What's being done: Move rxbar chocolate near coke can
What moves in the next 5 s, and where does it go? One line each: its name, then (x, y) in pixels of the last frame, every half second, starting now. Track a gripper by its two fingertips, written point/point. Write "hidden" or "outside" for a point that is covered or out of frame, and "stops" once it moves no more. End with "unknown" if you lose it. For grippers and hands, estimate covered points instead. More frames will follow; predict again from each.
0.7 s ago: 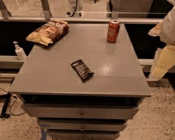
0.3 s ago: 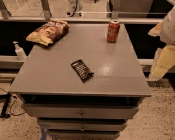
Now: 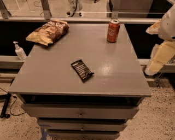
black rxbar chocolate bar: (82, 71) (82, 71) (82, 71) (82, 71) (82, 71) (82, 71) (82, 69) (81, 68) (80, 66) (83, 64) (93, 57)
robot gripper: (148, 73)/(147, 31) (129, 70)/(130, 35) (110, 73)/(114, 41) (95, 78)/(100, 47) (86, 81)/(92, 51) (85, 83)/(91, 54) (86, 79)/(90, 57) (87, 73)/(89, 61) (88, 67)/(88, 65) (91, 64)/(91, 62) (100, 56)/(100, 54)

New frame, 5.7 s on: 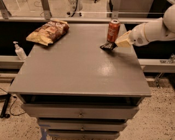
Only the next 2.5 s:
black rxbar chocolate bar: (109, 46) (113, 44) (114, 44) (114, 46) stops
robot gripper: (116, 43)/(116, 42) (120, 41)/(120, 40) (121, 41)/(121, 40) (120, 46)/(122, 38) (121, 51)/(128, 32) (133, 51)/(142, 28)

